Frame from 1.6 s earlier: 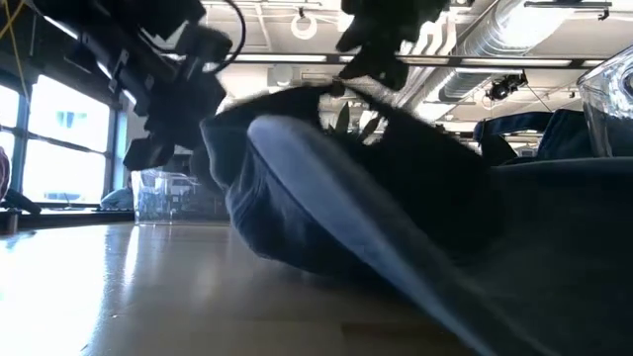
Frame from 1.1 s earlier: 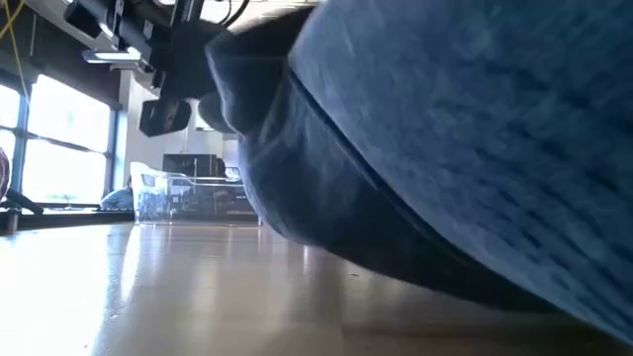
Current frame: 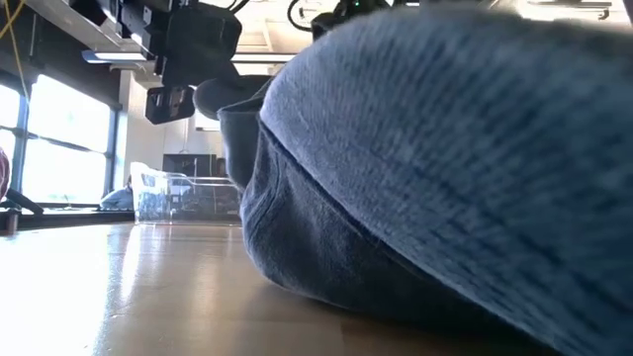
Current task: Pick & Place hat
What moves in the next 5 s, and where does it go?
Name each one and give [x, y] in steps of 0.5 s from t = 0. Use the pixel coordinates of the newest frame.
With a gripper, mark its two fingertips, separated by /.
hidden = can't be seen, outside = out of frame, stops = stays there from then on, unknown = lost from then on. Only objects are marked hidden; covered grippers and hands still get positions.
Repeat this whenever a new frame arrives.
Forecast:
dark navy baseball cap: [297, 124] [286, 107] [276, 91] [272, 60] [275, 36] [274, 33] [273, 35] [274, 35] [282, 41] [312, 67] [301, 84]
washed denim baseball cap: [450, 183] [448, 183] [446, 183] [448, 177] [450, 173] [450, 173] [450, 173] [450, 173] [450, 173] [443, 195] [425, 246]
robot's left gripper: [239, 88]/[239, 88] [235, 88]/[235, 88] [216, 87]/[216, 87] [204, 34]/[204, 34] [212, 18]/[212, 18] [221, 30]/[221, 29] [217, 52]/[217, 52] [217, 46]/[217, 46] [222, 36]/[222, 36] [231, 70]/[234, 45] [236, 3]/outside
robot's right gripper: [290, 120]/[291, 123] [344, 117]/[348, 141] [359, 74]/[362, 100] [413, 76]/[381, 67] [387, 121]/[363, 96] [377, 98]/[376, 96] [385, 101]/[382, 99] [403, 113]/[373, 86] [364, 117]/[357, 107] [345, 32]/[342, 32] [317, 24]/[315, 30]

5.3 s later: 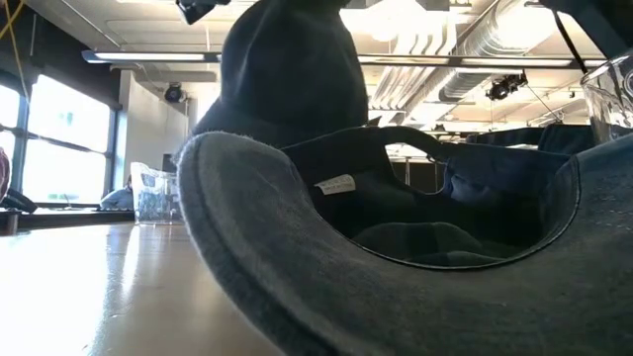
dark navy baseball cap: [287, 94] [305, 94] [298, 94] [289, 94] [281, 92] [270, 93] [262, 68] [256, 32] [248, 21] [238, 32] [244, 70]
robot's left gripper: [229, 2]/outside [265, 47]/[260, 4] [282, 50]/[279, 17] [229, 86]/[224, 55] [276, 13]/outside [294, 34]/outside [269, 27]/[269, 25] outside outside outside [252, 40]/[252, 40]
robot's right gripper: outside/[299, 4] [307, 12]/[306, 17] [314, 18]/[313, 22] [310, 14]/[309, 19] [298, 9]/[296, 15] [290, 4]/[289, 11] outside/[310, 12] outside outside outside [336, 5]/[336, 30]

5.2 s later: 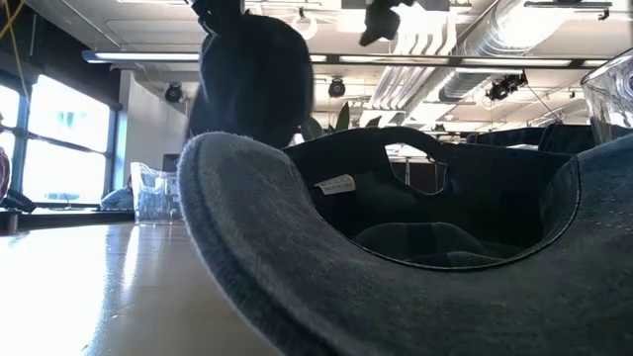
dark navy baseball cap: [253, 99] [256, 115] hidden [203, 218] [199, 216] [195, 214] [195, 212] [199, 209] stops
robot's left gripper: [263, 55]/[263, 55] [290, 81]/[290, 81] [271, 164]/[271, 164] [221, 179]/[210, 158] [166, 127]/[173, 108] [191, 192]/[193, 184] [170, 240]/[170, 238] [197, 202]/[197, 202] [162, 218]/[171, 215] [143, 133]/[150, 118] [142, 218]/[144, 218]
robot's right gripper: [373, 18]/[365, 42] [419, 1]/[406, 34] outside/[388, 16] [377, 17]/[373, 53] [357, 68]/[355, 102] [339, 31]/[342, 74] [331, 3]/[334, 48] [333, 11]/[336, 53] [336, 18]/[335, 56] [295, 61]/[296, 98] [249, 176]/[251, 177]

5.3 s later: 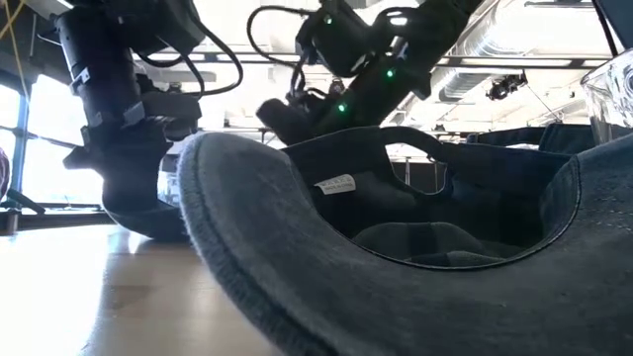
dark navy baseball cap: [203, 208] [214, 205] [225, 203] [231, 203] [232, 205] [231, 207] [229, 208] [229, 209] [223, 178] [201, 104] [248, 112]
robot's left gripper: [150, 218]/[151, 218] [188, 129]/[188, 129] [224, 183]/[224, 183] [208, 229]/[208, 229] [248, 203]/[248, 203] [238, 236]/[238, 236] [235, 105]/[235, 105] [142, 101]/[142, 101] [140, 65]/[140, 64] [145, 9]/[145, 9] [145, 7]/[145, 7]
robot's right gripper: [279, 201]/[279, 201] [306, 188]/[307, 188] [278, 177]/[278, 179] [313, 238]/[313, 238] [299, 202]/[299, 203] [325, 229]/[325, 229] [296, 152]/[295, 155] [289, 234]/[282, 226] [255, 193]/[255, 193] [214, 21]/[214, 21] [248, 36]/[248, 36]

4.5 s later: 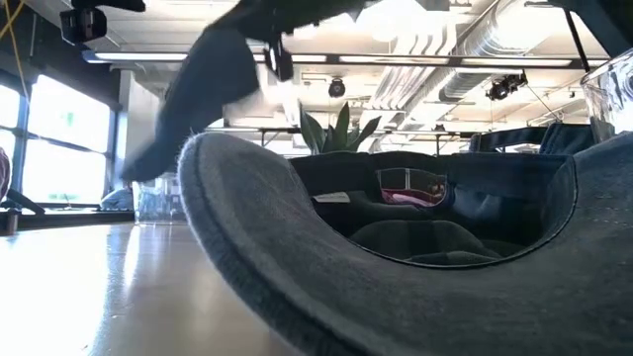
dark navy baseball cap: [201, 104] [248, 112] [248, 135] [236, 148] [231, 161] [228, 172] [229, 170] [229, 170] [229, 177] [229, 180] hidden
robot's left gripper: [145, 9]/[145, 9] [145, 7]/[145, 7] [145, 10]/[145, 10] [147, 11]/[147, 11] [147, 11]/[147, 11] [150, 13]/[150, 13] [169, 61]/[169, 61] [217, 124]/[217, 124] [267, 154]/[267, 154] [227, 144]/[227, 144] [251, 175]/[251, 175]
robot's right gripper: [214, 21]/[214, 21] [248, 36]/[248, 36] [248, 76]/[248, 76] [231, 90]/[231, 91] [225, 113]/[226, 113] [233, 125]/[233, 125] [246, 105]/[255, 111] [344, 66]/[346, 75] [399, 34]/[401, 46] [397, 42]/[398, 54] [394, 36]/[396, 49]

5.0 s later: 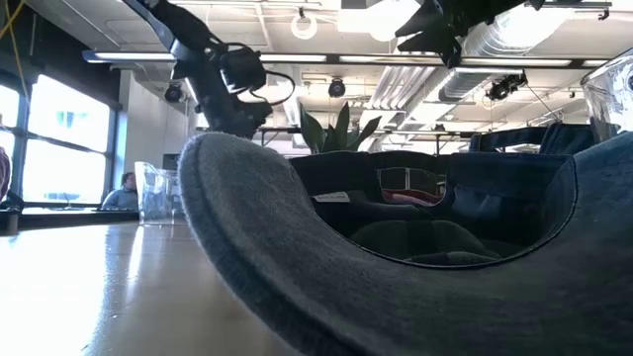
dark navy baseball cap: hidden [232, 186] [232, 186] hidden hidden hidden hidden [216, 196] stops
robot's left gripper: [251, 175]/[251, 175] [262, 110]/[262, 110] [280, 156]/[280, 156] [266, 165]/[266, 165] [277, 176]/[277, 176] [260, 127]/[260, 127] [255, 151]/[255, 151] [244, 177]/[244, 177] [217, 174]/[217, 174] [215, 174]/[215, 174] [222, 168]/[222, 168]

